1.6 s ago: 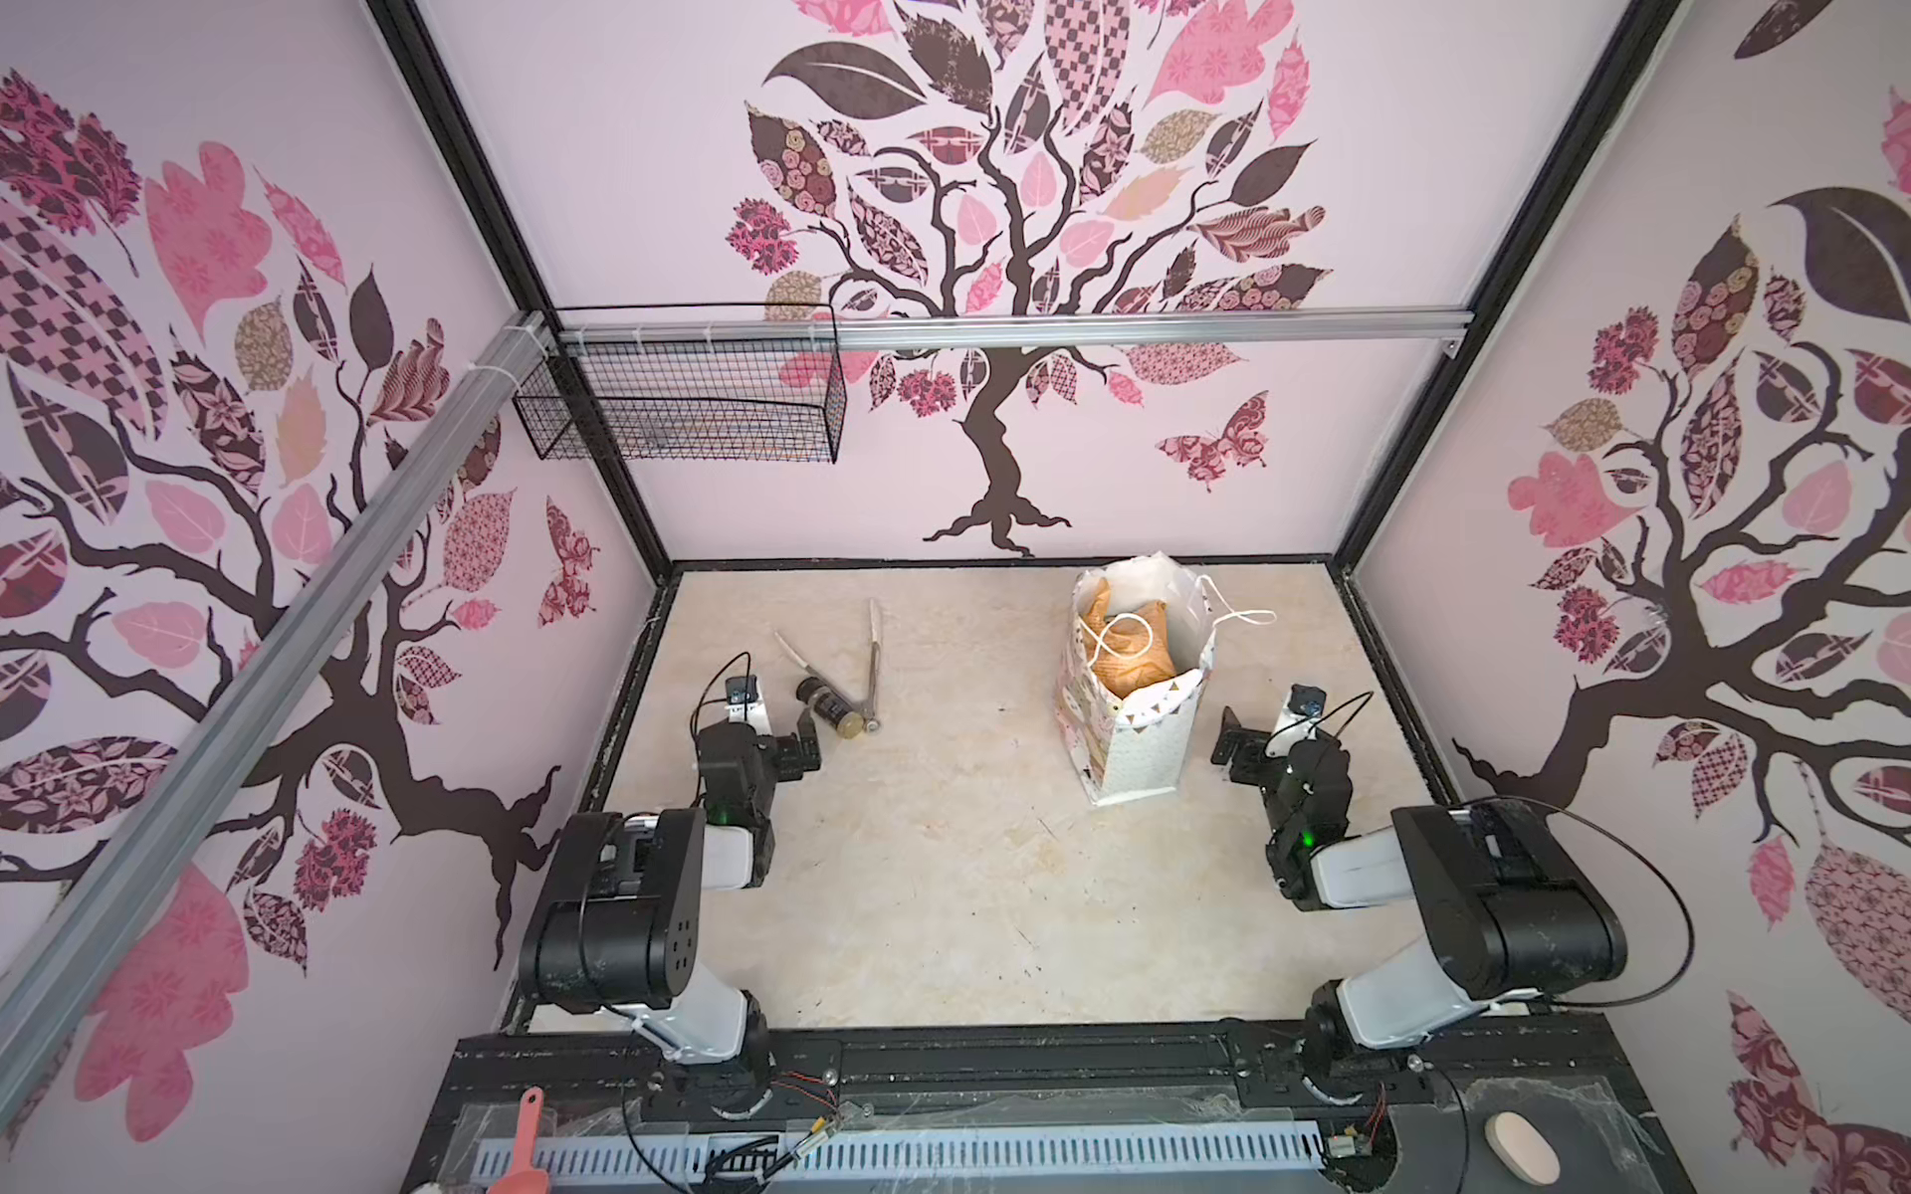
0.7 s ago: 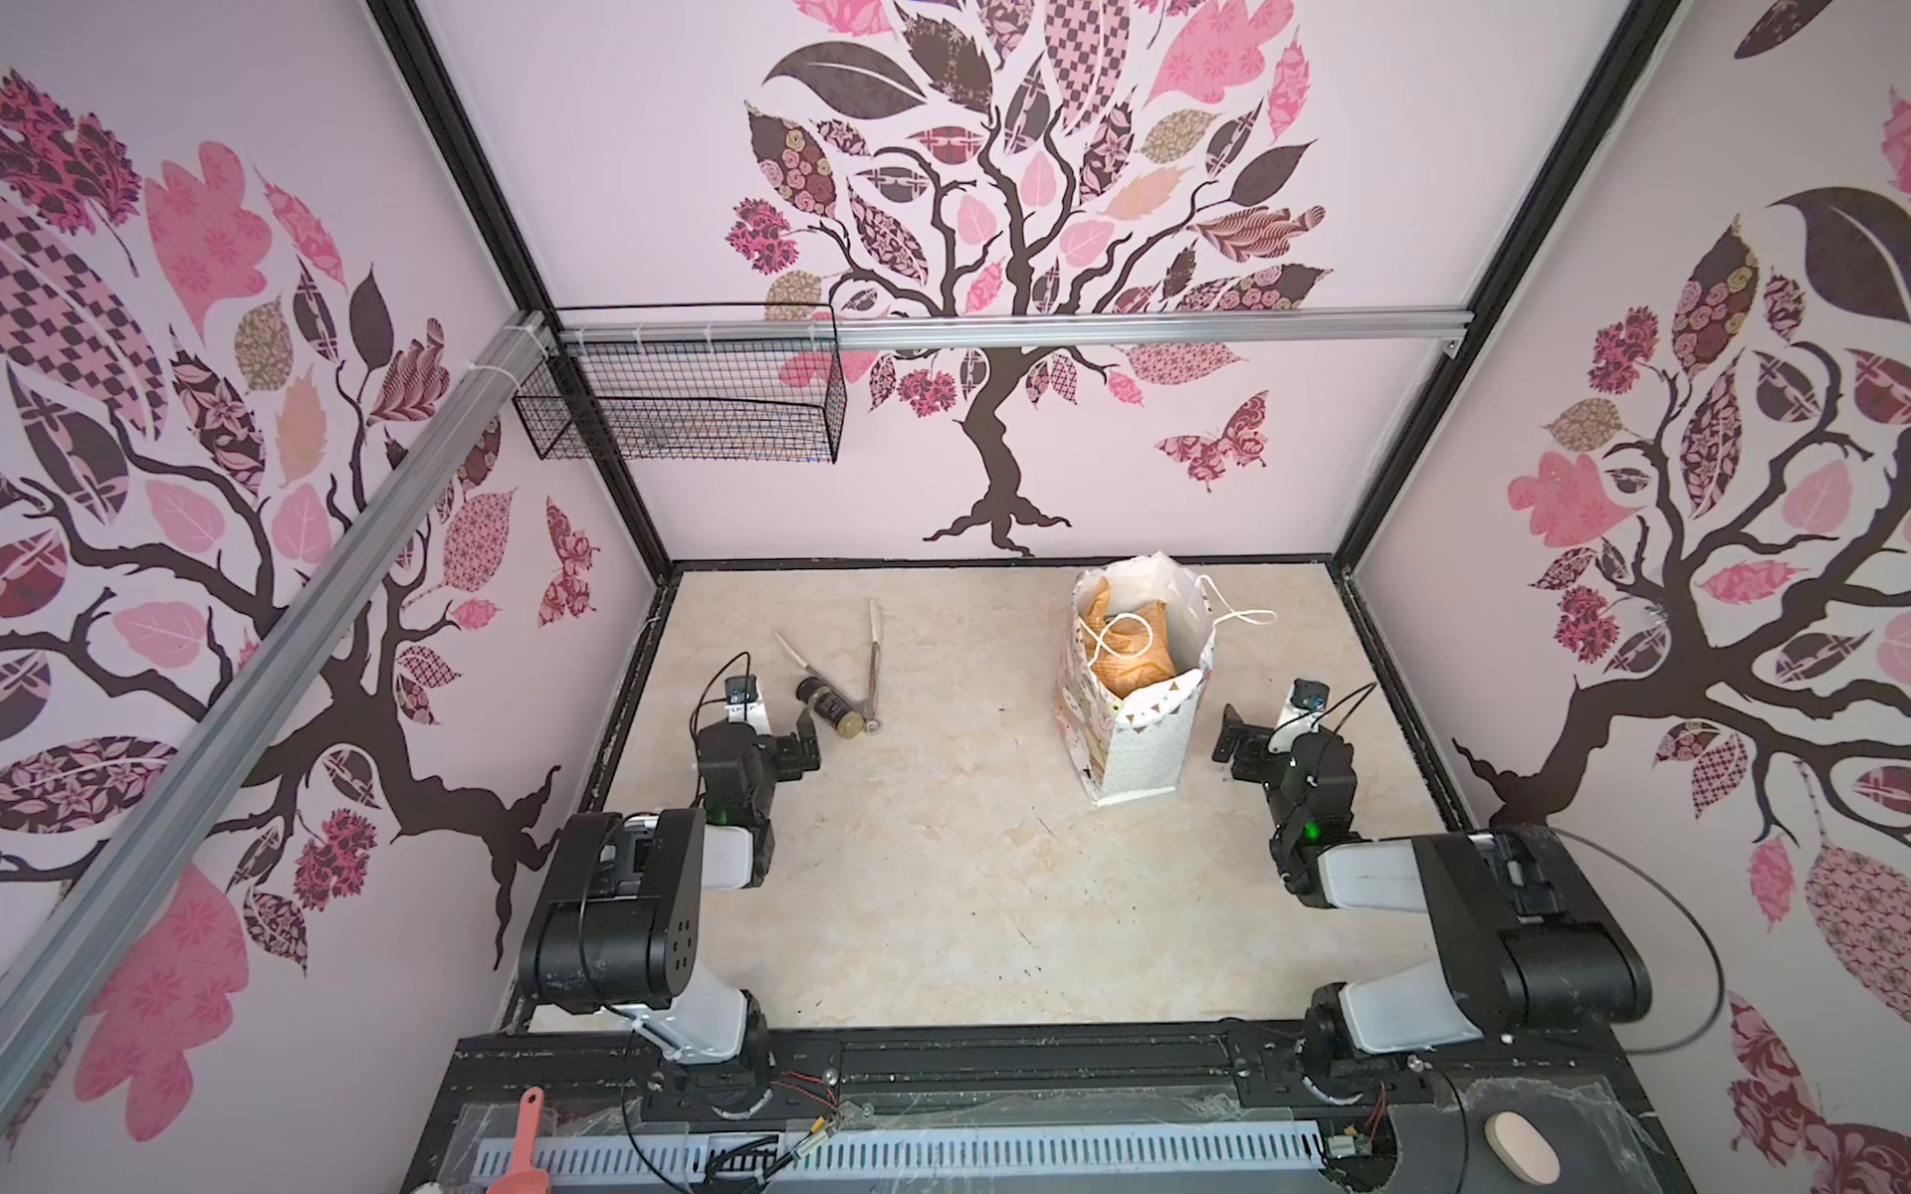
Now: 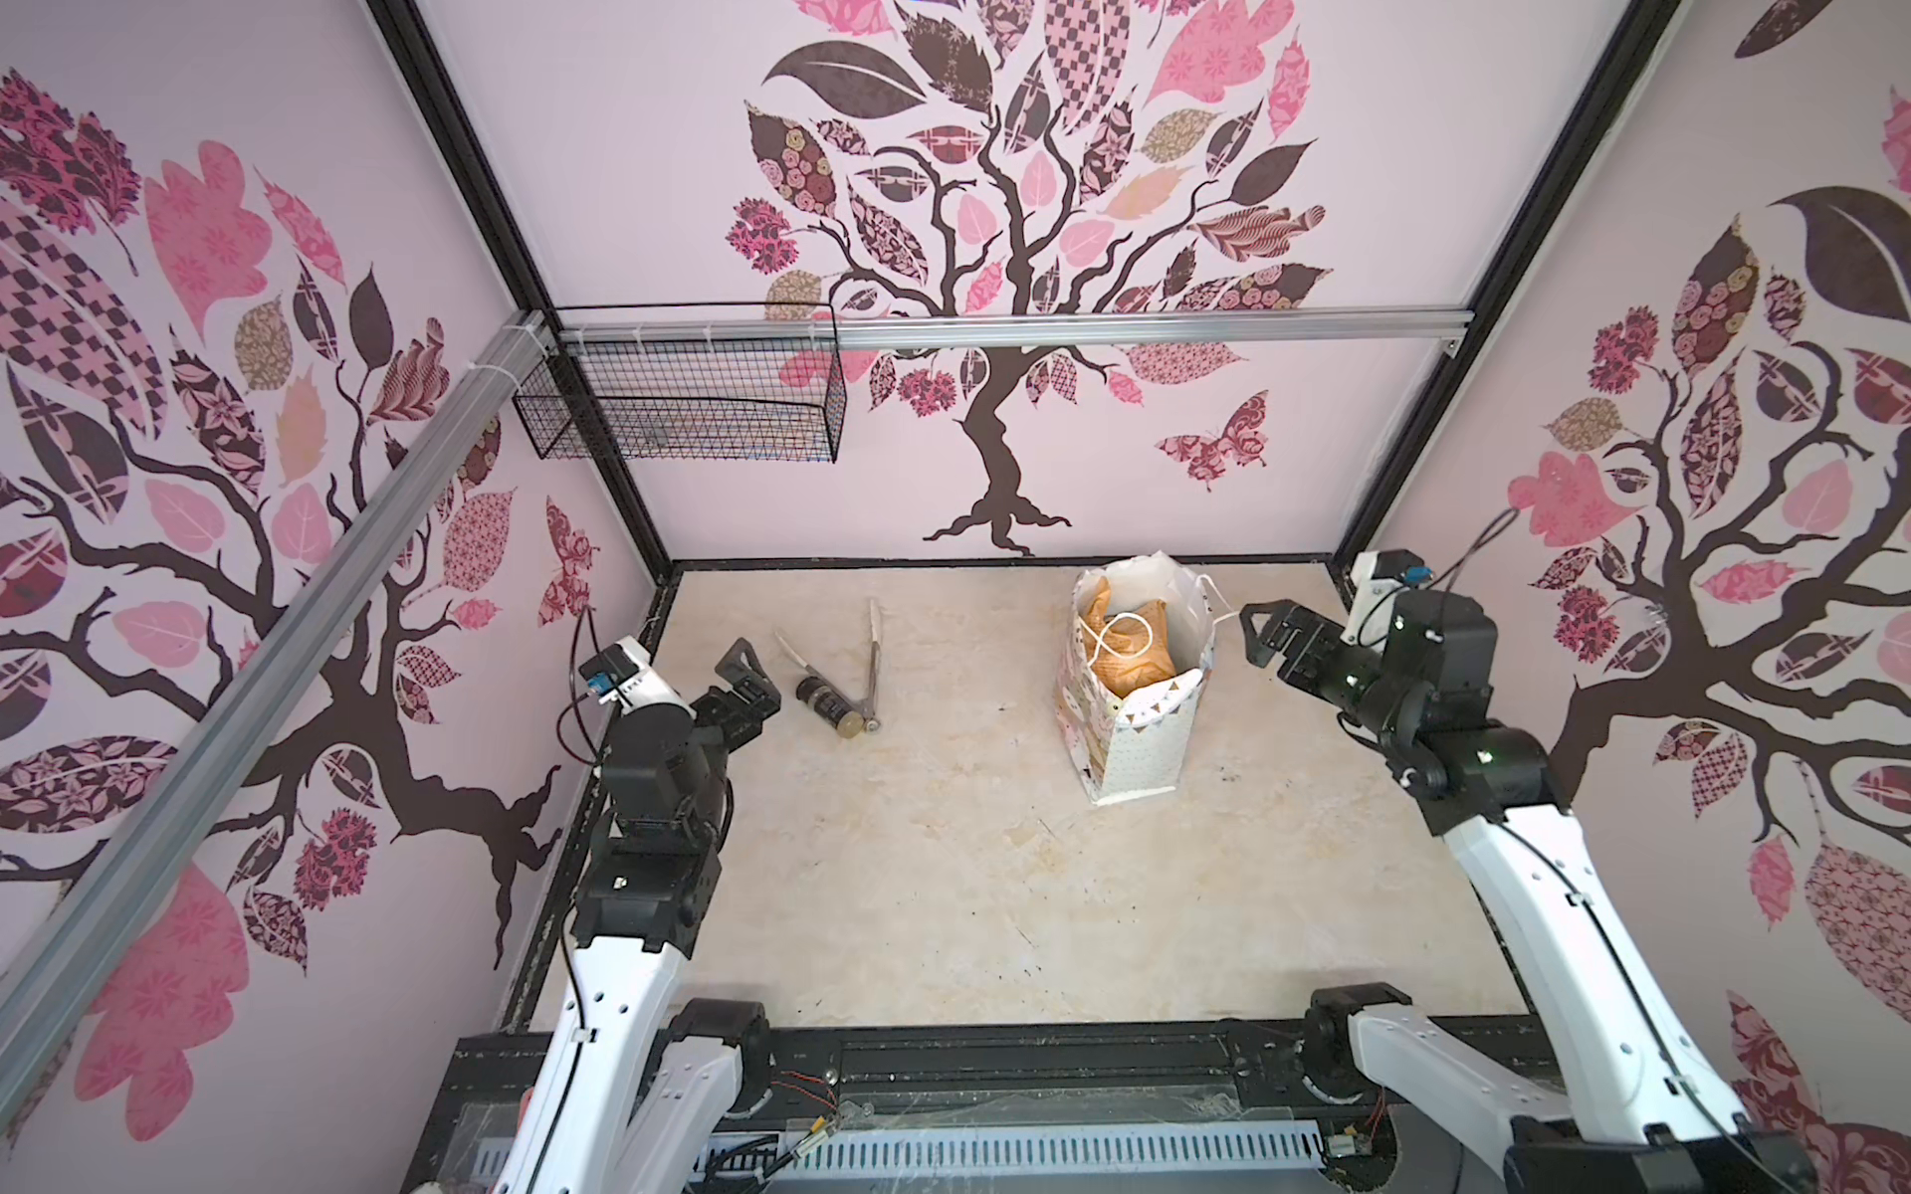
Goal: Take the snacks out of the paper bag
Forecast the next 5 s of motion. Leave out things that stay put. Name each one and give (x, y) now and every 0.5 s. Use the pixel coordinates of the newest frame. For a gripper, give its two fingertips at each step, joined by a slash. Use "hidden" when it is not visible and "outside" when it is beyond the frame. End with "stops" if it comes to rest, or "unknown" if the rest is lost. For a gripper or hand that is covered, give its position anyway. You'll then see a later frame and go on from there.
white paper bag: (1135, 681) (1135, 681) (1135, 681) (1133, 681) (1113, 692) (1062, 710) (1023, 722) (1008, 729) (988, 740) stops
orange snack pouch: (1126, 645) (1126, 645) (1126, 645) (1126, 646) (1107, 659) (1063, 676) (1023, 689) (996, 699) (982, 707) stops
robot's left gripper: (682, 689)/(752, 644) (889, 651)/(960, 614) (1027, 633)/(1092, 617) (1063, 639)/(1082, 635) (1063, 642)/(1065, 641) (991, 650)/(994, 650) (978, 662)/(981, 661) (931, 684)/(933, 683) (913, 688)/(934, 677) (868, 665)/(905, 652) (928, 635)/(985, 646)
robot's right gripper: (1242, 610)/(1307, 641) (1199, 604)/(1274, 620) (1186, 606)/(1251, 615) (1167, 616)/(1203, 620) (1157, 627)/(1169, 629) (1121, 631)/(1163, 640) (1100, 669)/(1128, 671) (1065, 680)/(1067, 680) (1037, 688)/(1069, 691) (1072, 637)/(1119, 639) (1080, 625)/(1129, 625)

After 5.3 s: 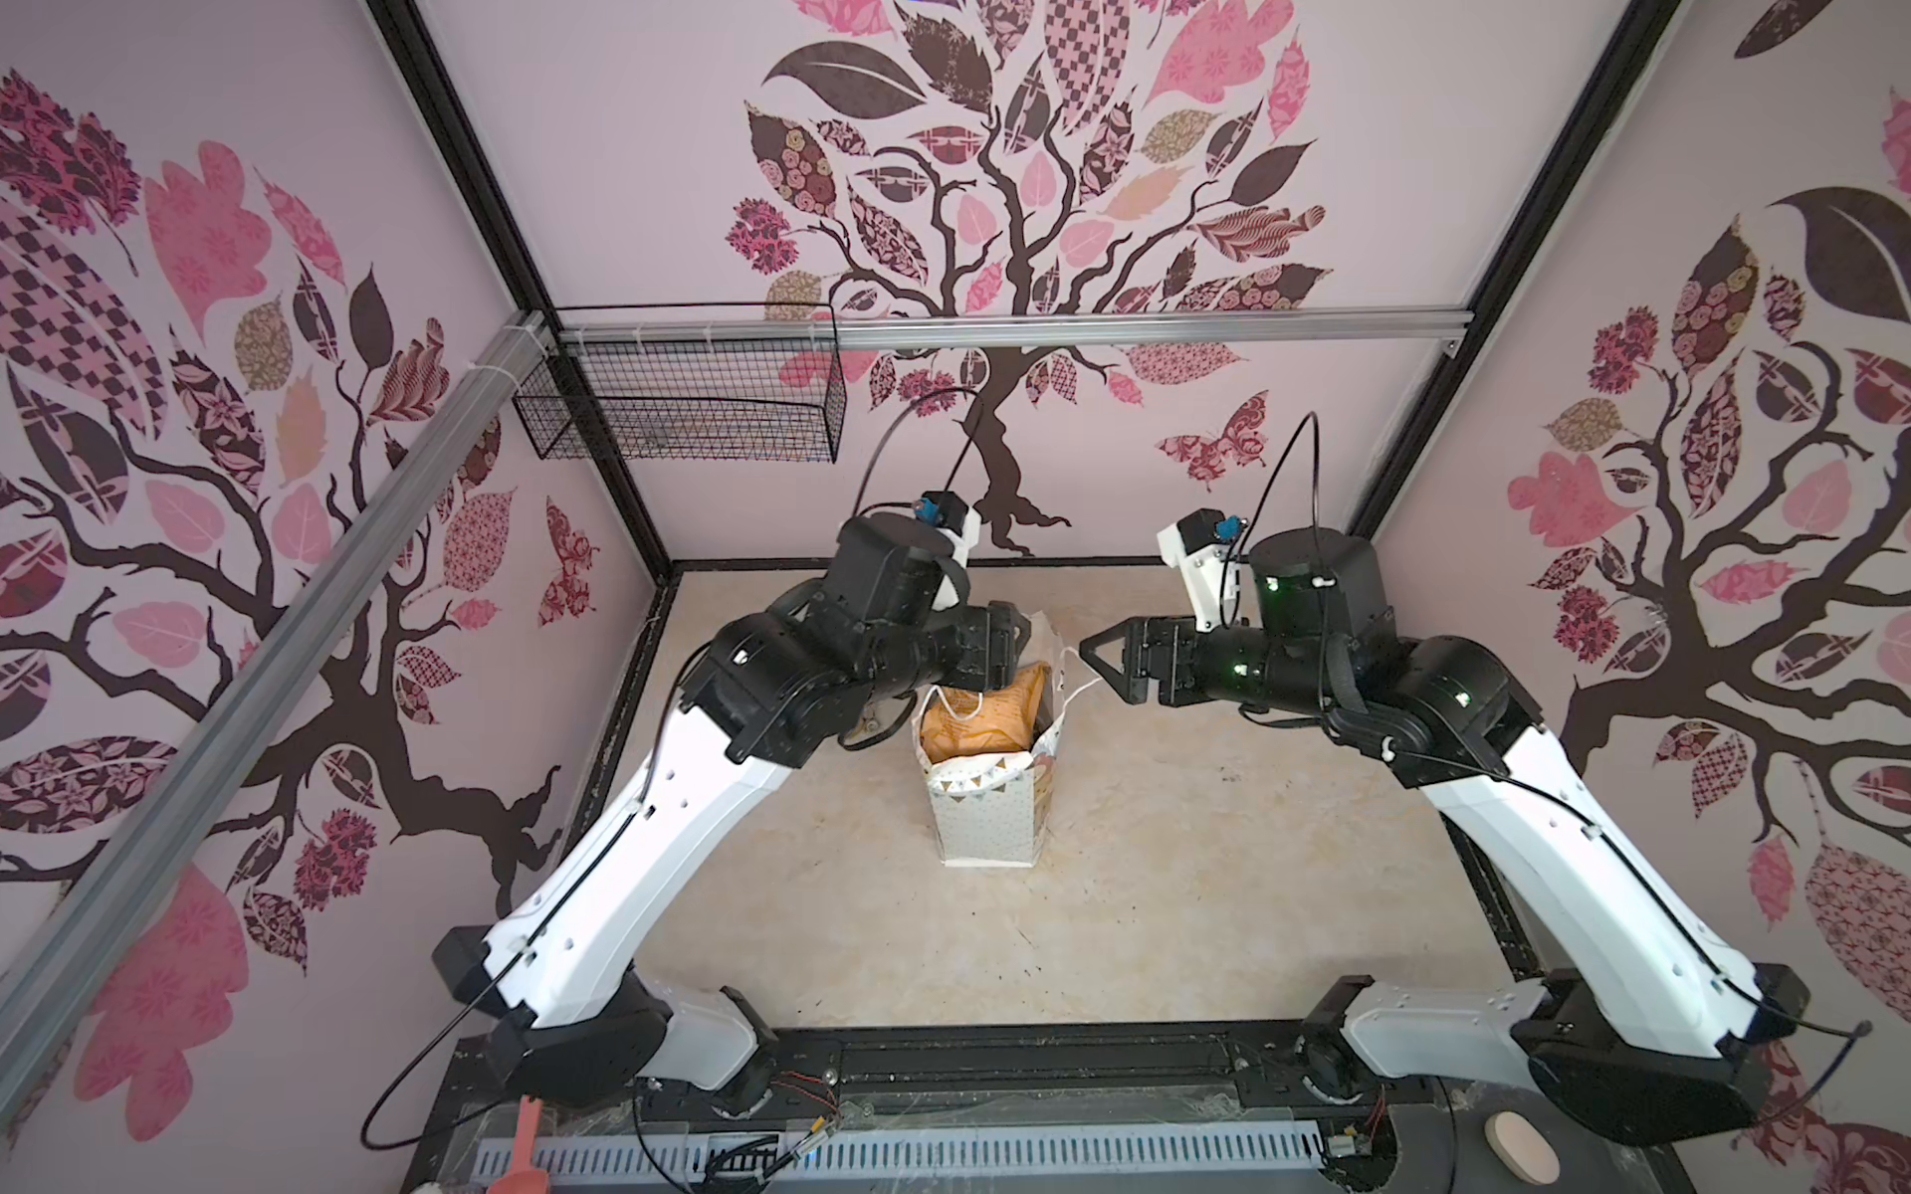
orange snack pouch: (982, 707) (982, 707) (979, 713) (976, 719) (979, 715) (981, 704) (993, 674) (1044, 626) (1084, 618) stops
robot's left gripper: (967, 622)/(1028, 629) (988, 647)/(1044, 658) (970, 696)/(1014, 706) (971, 712)/(1013, 722) (993, 716)/(995, 717) (995, 678)/(998, 679) (998, 634)/(1001, 634) (1026, 579)/(1028, 579) (1090, 579)/(1092, 579) (1108, 596)/(1111, 597) (1088, 592)/(1112, 596)
robot's right gripper: (1080, 650)/(1138, 645) (1127, 717)/(1194, 703) (1136, 729)/(1202, 718) (1131, 729)/(1198, 720) (1129, 728)/(1195, 719) (1129, 728)/(1195, 719) (1141, 715)/(1209, 707) (1159, 677)/(1218, 665) (1107, 677)/(1153, 657) (1095, 671)/(1124, 659) (1102, 670)/(1112, 667)

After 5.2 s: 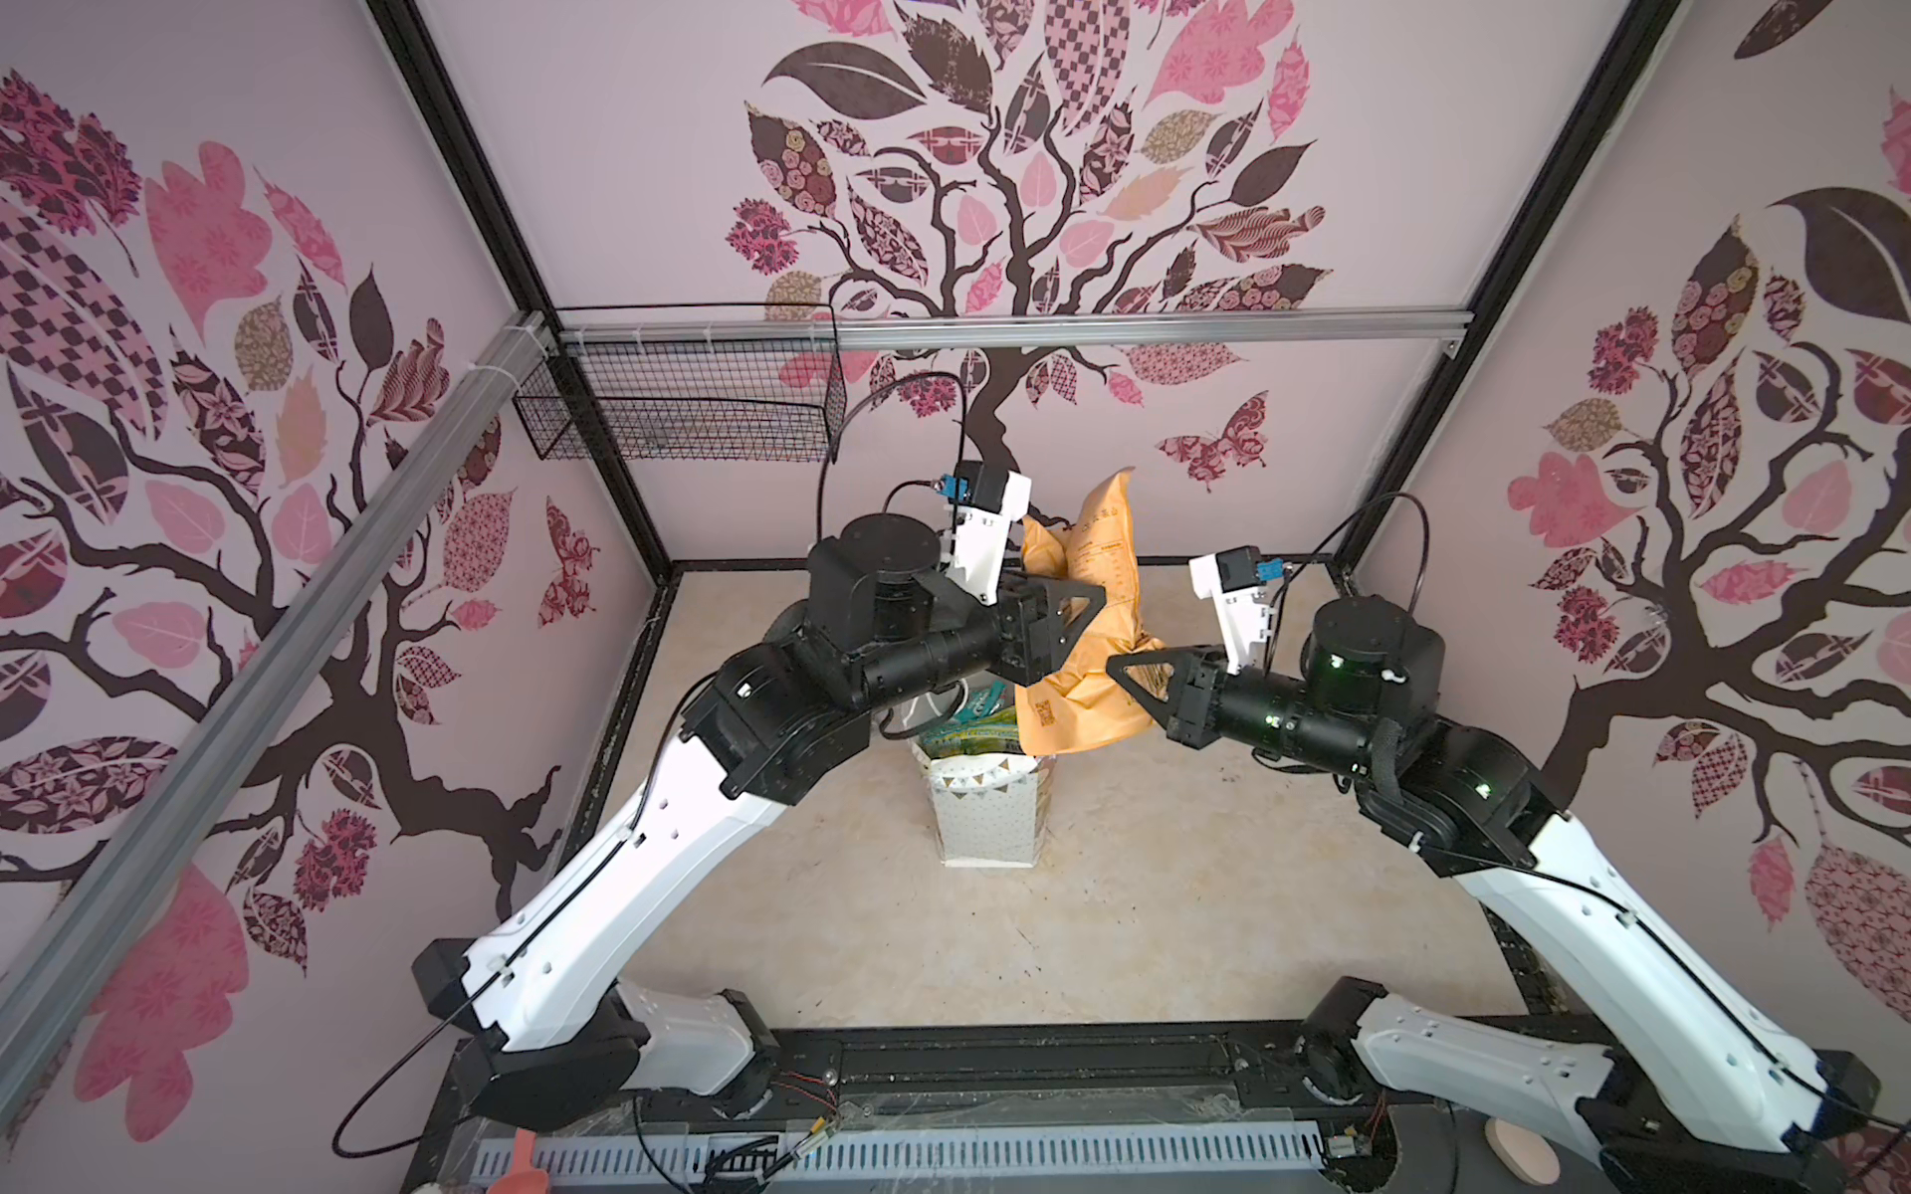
orange snack pouch: (1081, 621) (1084, 564) (1174, 496) (1156, 564) (1151, 606) (1147, 620) stops
robot's left gripper: (1065, 586)/(1104, 595) (975, 594)/(1051, 655) (921, 643)/(992, 742) (888, 704)/(948, 815) (893, 708)/(953, 814) (920, 691)/(987, 777) (905, 677)/(985, 733) (909, 640)/(997, 661) (955, 643)/(1031, 652) (971, 653)/(1024, 660) (972, 701)/(1020, 710)
robot's right gripper: (1107, 665)/(1112, 664) (1108, 604)/(1113, 603) (1186, 522)/(1190, 524) (1174, 580)/(1177, 583) (1164, 617)/(1167, 619) (1160, 627)/(1188, 647) (1187, 588)/(1230, 617) (1198, 561)/(1245, 584) (1080, 694)/(1141, 678) (1043, 775)/(1111, 749) (1062, 770)/(1129, 742)

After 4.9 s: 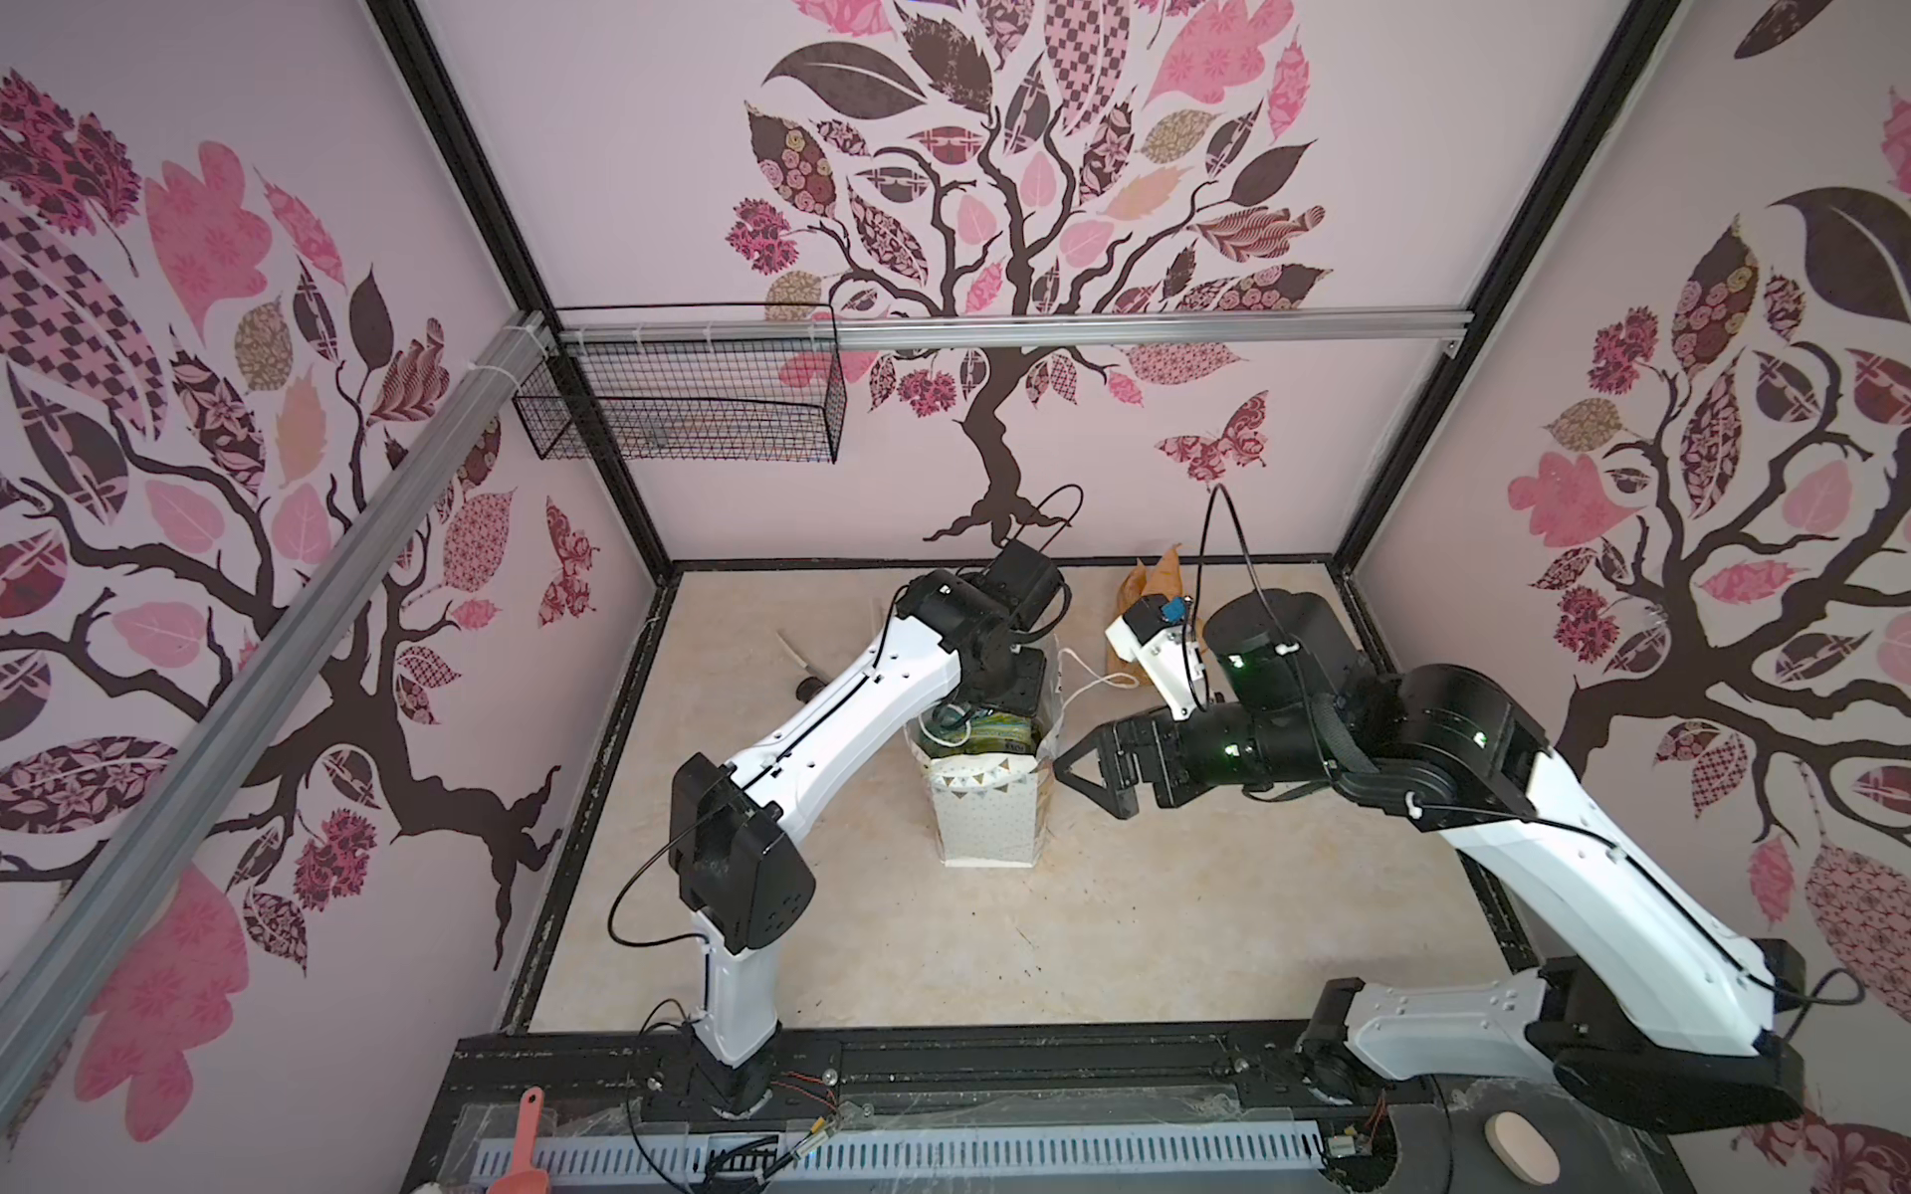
green and yellow candy packet: (985, 731) (988, 737) hidden (1002, 736) (997, 734) (1000, 728) (1003, 722) (1003, 712) (1014, 682) (1040, 641) (1054, 624)
robot's left gripper: (976, 689)/(1024, 697) (976, 716)/(1022, 724) (985, 729)/(1025, 733) (1000, 732)/(1002, 733) (1005, 719)/(1007, 719) (1005, 703)/(1008, 704) (1013, 682)/(1015, 682) (1013, 661)/(1016, 662) (1023, 625)/(1025, 625) (1036, 563)/(1039, 564) (1050, 560)/(1053, 561)
robot's right gripper: (1055, 771)/(1123, 744) (1075, 766)/(1141, 732) (1073, 759)/(1139, 720) (1072, 749)/(1141, 712) (1087, 730)/(1159, 697) (1099, 721)/(1173, 692) (1104, 715)/(1178, 688) (1105, 705)/(1181, 684) (1094, 694)/(1167, 681) (1088, 672)/(1155, 659) (1061, 669)/(1119, 654)

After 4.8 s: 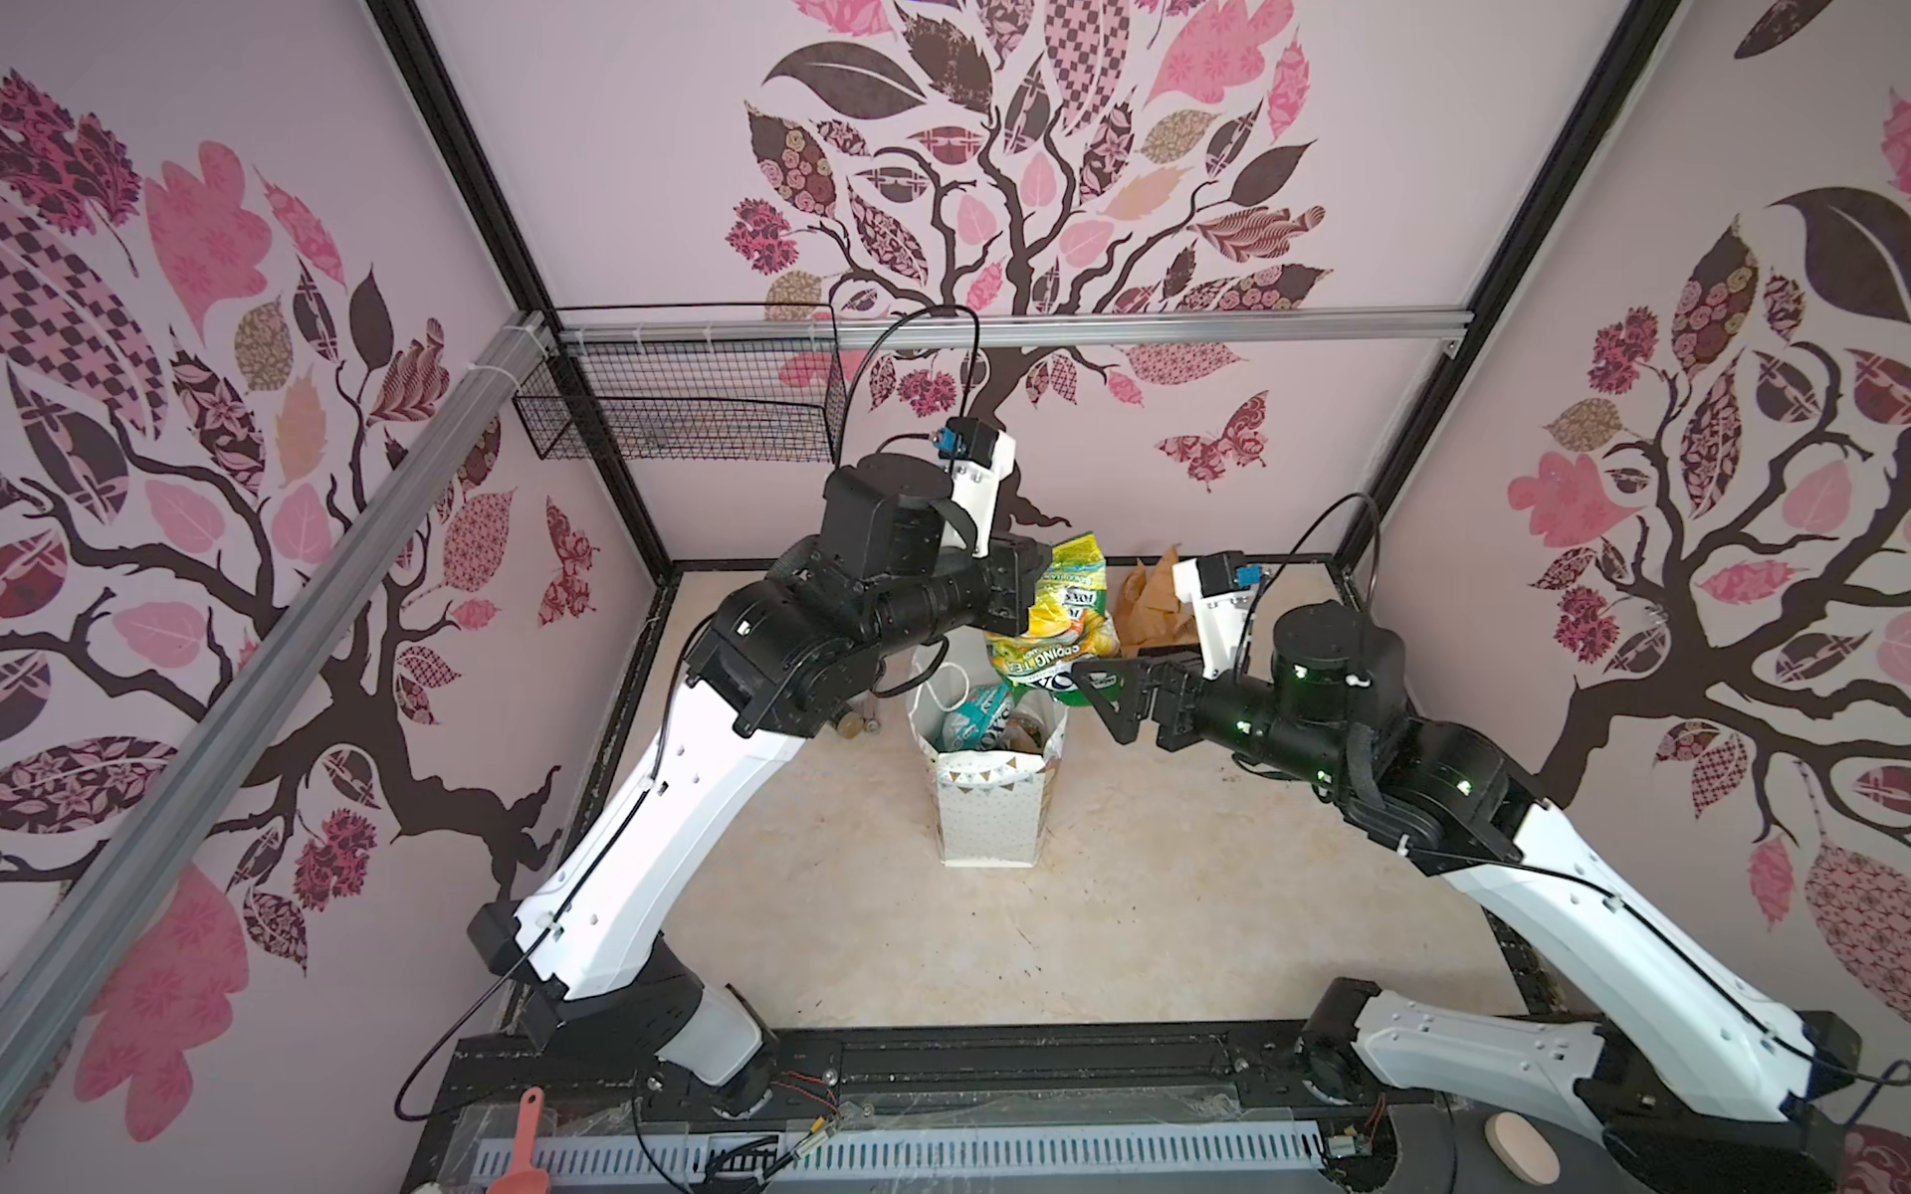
green and yellow candy packet: (1054, 621) (1054, 630) (1046, 636) (1062, 612) (1105, 554) (1197, 525) (1252, 560) (1251, 603) (1231, 619) stops
robot's left gripper: (1045, 553)/(1048, 553) (1052, 563)/(1054, 563) (1040, 561)/(1047, 562) (980, 557)/(1041, 573) (944, 585)/(1027, 646) (950, 639)/(1019, 721) (947, 668)/(1008, 756) (948, 662)/(1008, 753) (962, 653)/(1020, 742) (956, 652)/(1018, 737) (936, 629)/(1012, 698)
robot's right gripper: (1074, 668)/(1138, 655) (1057, 664)/(1098, 651) (1063, 660)/(1078, 656) (1062, 658)/(1067, 657) (1101, 589)/(1106, 590) (1216, 548)/(1220, 552) (1271, 578)/(1275, 582) (1269, 616)/(1272, 620) (1229, 626)/(1237, 635) (1232, 626)/(1272, 662) (1257, 535)/(1302, 573)

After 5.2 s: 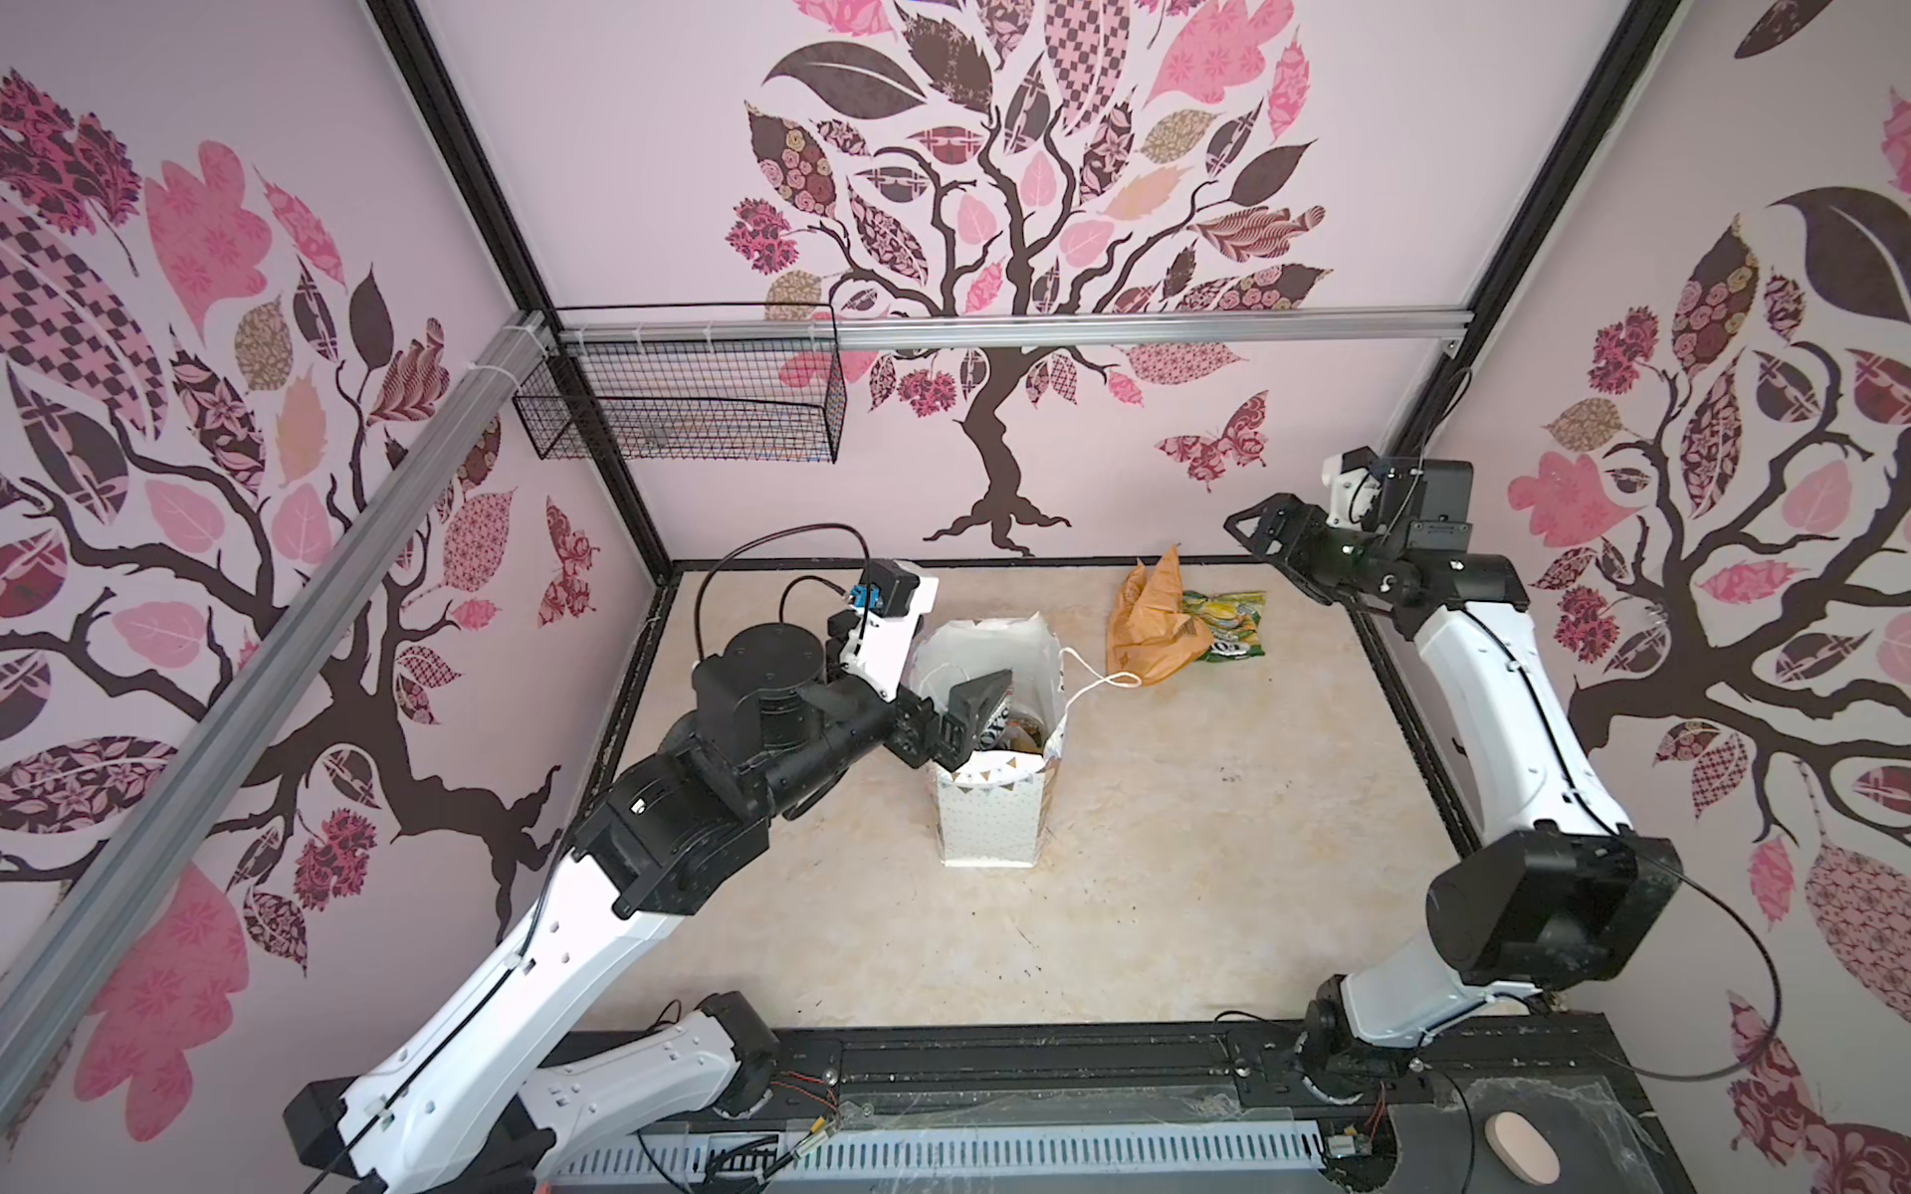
robot's left gripper: (929, 623)/(1010, 677) (940, 600)/(1029, 626) (970, 594)/(1046, 602) (986, 650)/(1040, 657) (976, 712)/(1024, 720) (980, 731)/(1027, 740) (977, 746)/(1025, 756) (987, 755)/(1020, 761) (1001, 760)/(1003, 760) (998, 749)/(999, 749) (996, 719)/(998, 720)
robot's right gripper: (1229, 522)/(1274, 557) (1184, 538)/(1221, 560) (1114, 632)/(1145, 632) (1126, 655)/(1159, 649) (1118, 666)/(1153, 662) (1117, 669)/(1152, 665) stops

